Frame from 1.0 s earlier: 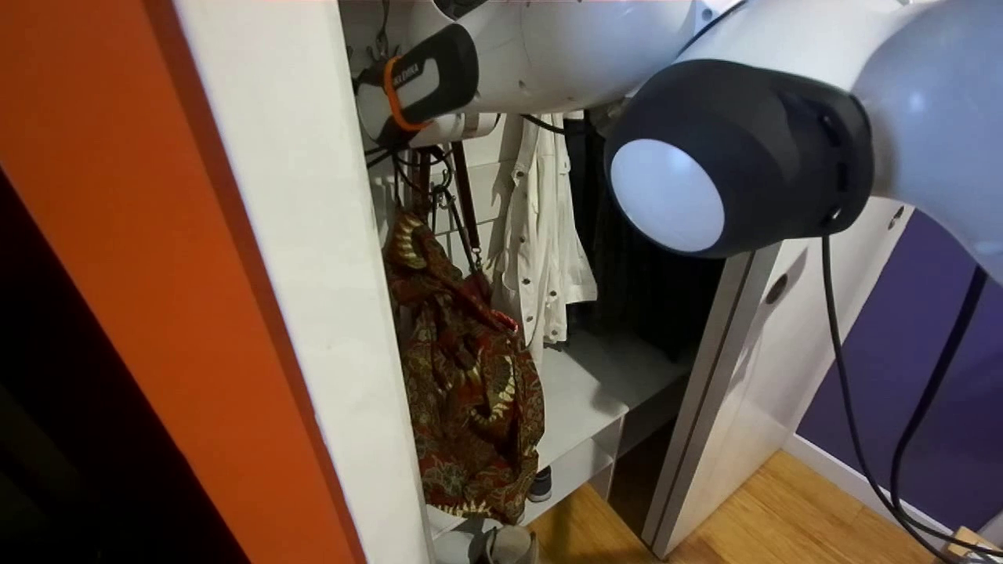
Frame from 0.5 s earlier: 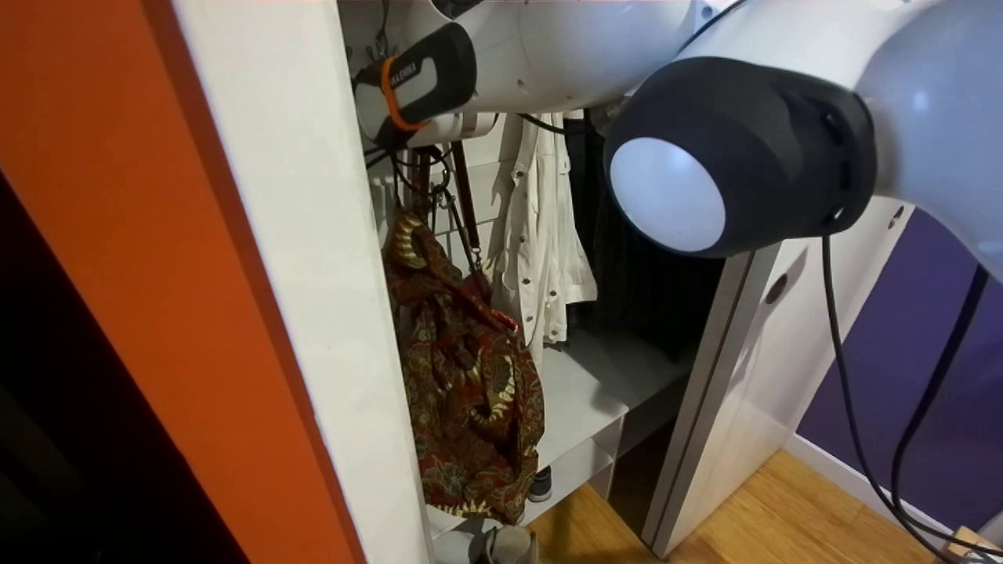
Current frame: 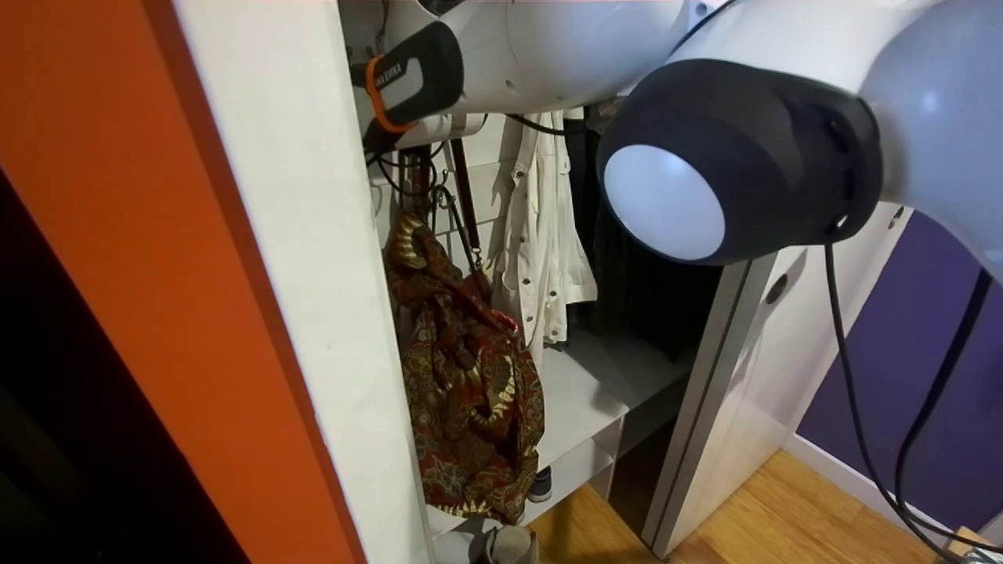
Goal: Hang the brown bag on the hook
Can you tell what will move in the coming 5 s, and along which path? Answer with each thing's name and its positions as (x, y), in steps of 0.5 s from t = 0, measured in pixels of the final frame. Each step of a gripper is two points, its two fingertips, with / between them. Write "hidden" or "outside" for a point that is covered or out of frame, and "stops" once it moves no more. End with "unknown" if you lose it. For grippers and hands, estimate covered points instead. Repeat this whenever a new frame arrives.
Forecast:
gripper: (390, 115)/(388, 113) (397, 121)/(384, 109) (399, 127)/(368, 94) (397, 137)/(367, 94) (405, 153)/(377, 111) (422, 157)/(395, 115) (445, 153)/(419, 111) (451, 154)/(425, 112) (451, 148)/(419, 109) (509, 140)/(464, 116) (529, 125)/(471, 114)

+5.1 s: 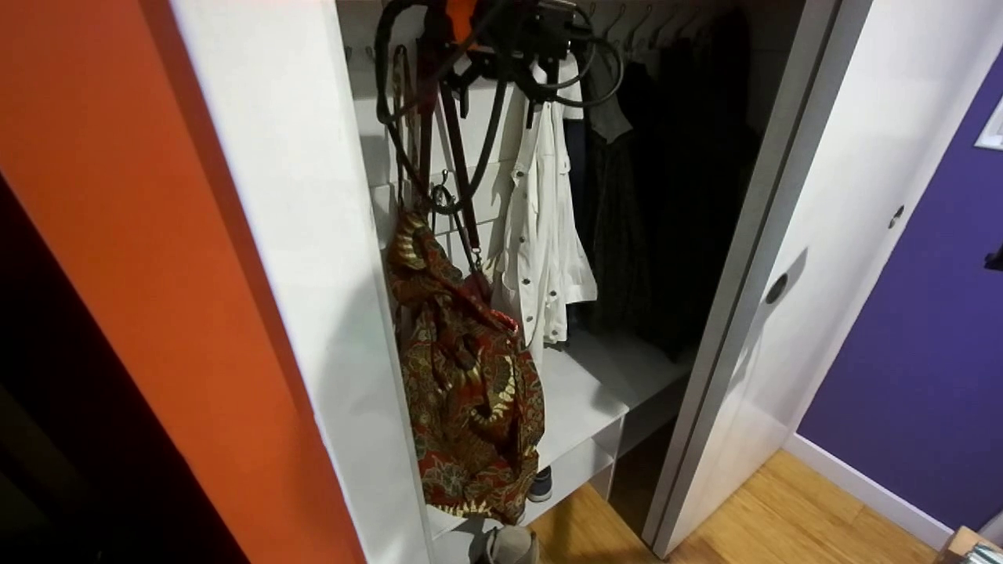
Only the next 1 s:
gripper: (529, 123)/(470, 113) (534, 100)/(470, 96) (517, 56)/(447, 53)

